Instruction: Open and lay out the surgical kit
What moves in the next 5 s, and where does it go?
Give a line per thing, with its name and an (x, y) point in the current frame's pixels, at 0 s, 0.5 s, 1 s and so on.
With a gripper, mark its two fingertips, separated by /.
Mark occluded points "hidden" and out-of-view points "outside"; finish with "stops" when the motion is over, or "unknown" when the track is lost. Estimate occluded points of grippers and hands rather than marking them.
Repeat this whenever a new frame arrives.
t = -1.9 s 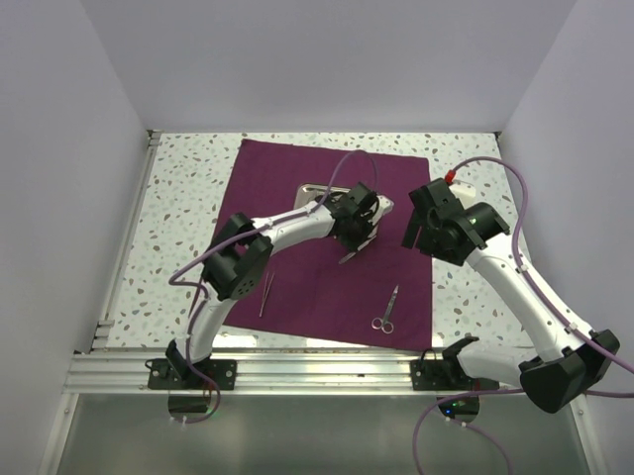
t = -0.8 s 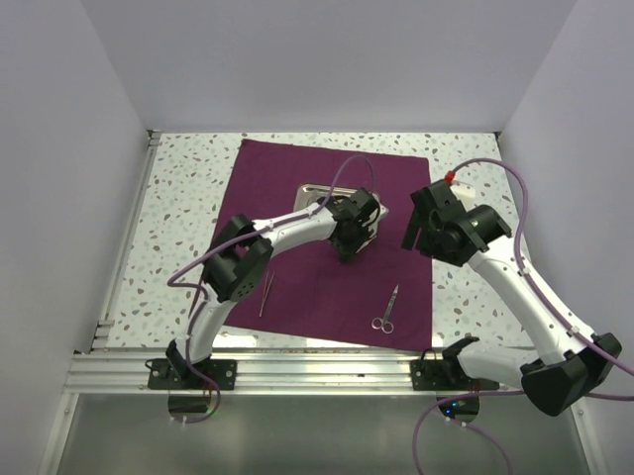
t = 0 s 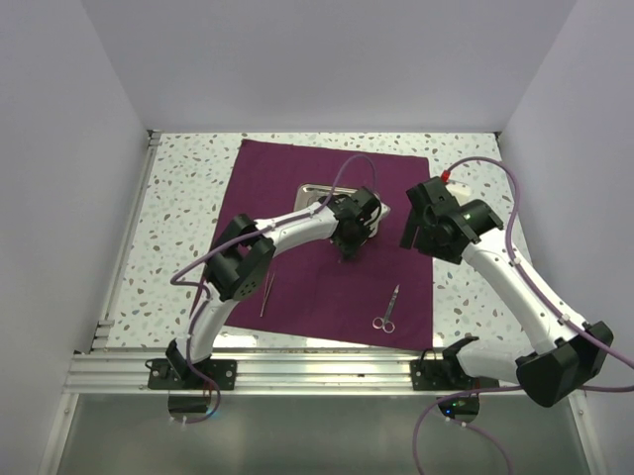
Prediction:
steel scalpel handle: (357, 246) (355, 252) (354, 256) (354, 256) (353, 256) (351, 257) (340, 264) (319, 279) (312, 298) (319, 304) (319, 304)
robot's left gripper: (349, 257)/(349, 257) (349, 258)/(349, 258) (339, 270)/(339, 270) (340, 259)/(348, 264) (353, 250)/(358, 255) (353, 256)/(353, 256) (345, 262)/(345, 262) (319, 277)/(319, 277) (306, 287)/(323, 291) (294, 260)/(326, 264) (275, 249)/(309, 250)
robot's right gripper: (411, 245)/(443, 254) (411, 241)/(442, 251) (409, 240)/(440, 250) (409, 242)/(440, 251) (412, 242)/(443, 251) (413, 242)/(443, 251) (413, 243)/(443, 252) (410, 243)/(441, 252) (381, 220)/(408, 226) (346, 187)/(370, 188) (342, 197)/(366, 195)

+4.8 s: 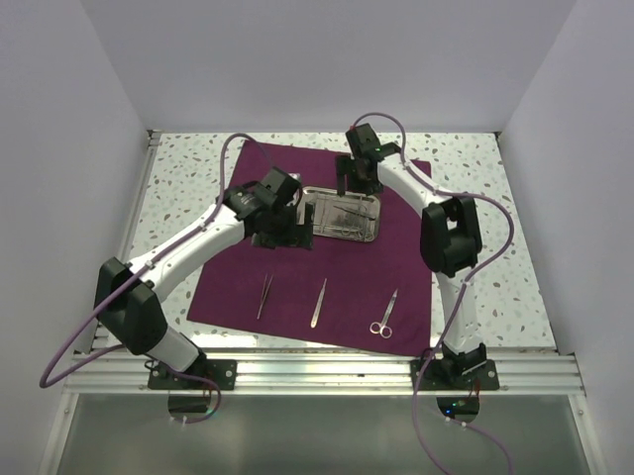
steel scalpel handle: (354, 213) (354, 213) (354, 213) (355, 214) (359, 218) (358, 218) (343, 240) (326, 285) (322, 306) stops
robot's left gripper: (278, 247)/(311, 248) (275, 250)/(308, 251) (274, 252)/(307, 253) (274, 251)/(306, 254) (274, 251)/(305, 254) (275, 251)/(305, 253) (275, 232)/(305, 234) (270, 200)/(299, 201) (272, 202)/(300, 202) (289, 210)/(310, 211) (300, 221)/(318, 223)
robot's right gripper: (342, 194)/(366, 193) (343, 207)/(366, 203) (342, 213)/(366, 210) (348, 212)/(360, 210) (356, 212)/(358, 212) (356, 208)/(358, 207) (342, 234)/(344, 234) (321, 280)/(322, 281) (312, 287)/(336, 299) (357, 226)/(382, 239) (390, 233)/(415, 246)

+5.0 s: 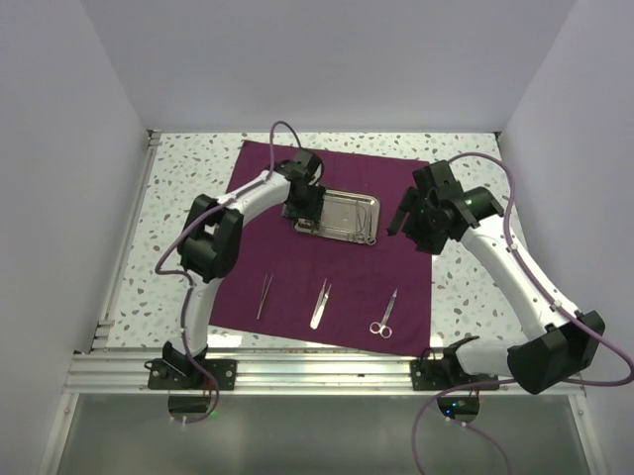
steel tweezers: (313, 212) (311, 212) (306, 215) (298, 228) (281, 274) (271, 301) stops
steel tweezers: (324, 214) (324, 214) (324, 214) (324, 214) (324, 214) (324, 214) (324, 214) (324, 214) (324, 214) (322, 212) (308, 223)
robot's left gripper: (300, 221)/(318, 223) (304, 220)/(313, 221) (312, 218)/(312, 218) (300, 239)/(300, 239) (259, 299)/(270, 301) (290, 238)/(306, 242) (308, 213)/(320, 216) (316, 206)/(326, 208) (319, 207)/(326, 208) (322, 208)/(322, 208) (311, 218)/(311, 218)
robot's right gripper: (391, 233)/(417, 246) (399, 232)/(424, 245) (401, 233)/(419, 242) (384, 209)/(399, 216) (364, 188)/(377, 194) (371, 200)/(384, 206) (386, 208)/(400, 212) (389, 219)/(403, 223) (390, 221)/(404, 224) (391, 222)/(405, 225) (376, 201)/(389, 204)

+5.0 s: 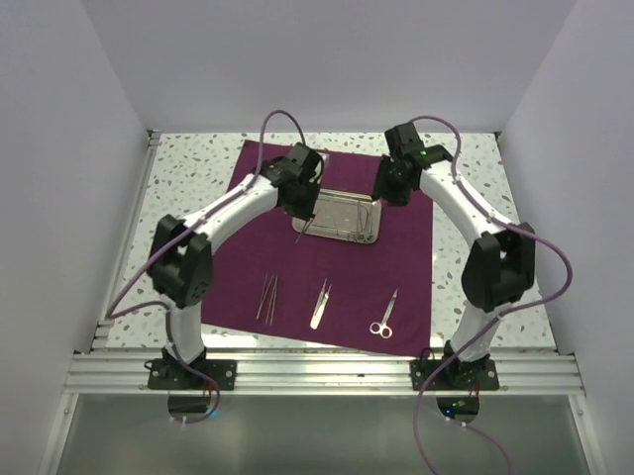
steel tweezers: (308, 223) (277, 295) (282, 311) stops
steel scissors: (369, 225) (369, 225) (369, 225) (369, 224) (372, 237) (384, 287) (387, 304) (387, 311) stops
robot's left gripper: (310, 220)/(310, 220) (273, 291)/(273, 291) (257, 289)/(281, 293) (255, 286)/(280, 290) (263, 258)/(295, 264) (297, 205)/(327, 210) (322, 208)/(347, 212) (323, 228)/(336, 231) (331, 227)/(344, 231) (332, 224)/(345, 227) (330, 228)/(340, 230)
robot's right gripper: (375, 200)/(388, 204) (368, 216)/(379, 218) (364, 225)/(373, 227) (367, 226)/(367, 226) (369, 217)/(369, 217) (383, 283)/(383, 283) (377, 299)/(407, 310) (383, 281)/(414, 290) (385, 282)/(416, 290) stops

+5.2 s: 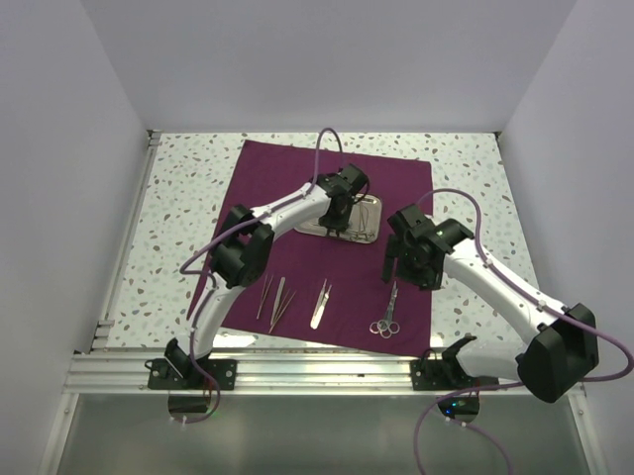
steel scalpel handle: (336, 233) (329, 230) (323, 227) hidden hidden (316, 300) stops
ring-handled steel forceps: (362, 222) (362, 222) (362, 222) (362, 222) (362, 222) (362, 222) (362, 222) (359, 221) (355, 218) (366, 240) (393, 315)
ring-handled steel forceps: (347, 232) (347, 232) (347, 232) (347, 232) (347, 232) (347, 232) (347, 232) (345, 231) (345, 225) (364, 242) (389, 308)
robot's left gripper: (330, 228)/(338, 230) (324, 231)/(324, 231) (318, 233)/(318, 233) (319, 262)/(319, 262) (303, 310)/(325, 313) (293, 276)/(322, 279) (272, 259)/(300, 263) (250, 257)/(275, 258) (254, 256)/(276, 258) (259, 251)/(278, 253) (271, 209)/(295, 212)
robot's right gripper: (388, 281)/(419, 287) (390, 280)/(420, 287) (380, 255)/(411, 261) (375, 238)/(404, 243) (368, 210)/(394, 216) (355, 215)/(377, 221) (352, 221)/(368, 224) (361, 221)/(361, 221) (350, 206)/(350, 206) (371, 231)/(371, 231) (396, 315)/(401, 316)

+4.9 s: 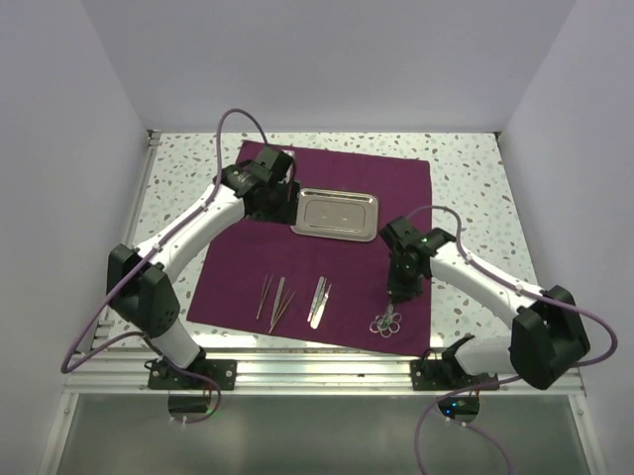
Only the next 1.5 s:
ring-handled steel forceps: (390, 309) (401, 332) stops
robot's left gripper: (268, 220)/(292, 222) (270, 203)/(297, 206) (243, 205)/(273, 207) (233, 205)/(263, 205)
robot's right gripper: (393, 300)/(393, 300) (376, 282)/(410, 291) (401, 211)/(441, 219) (419, 207)/(460, 215)

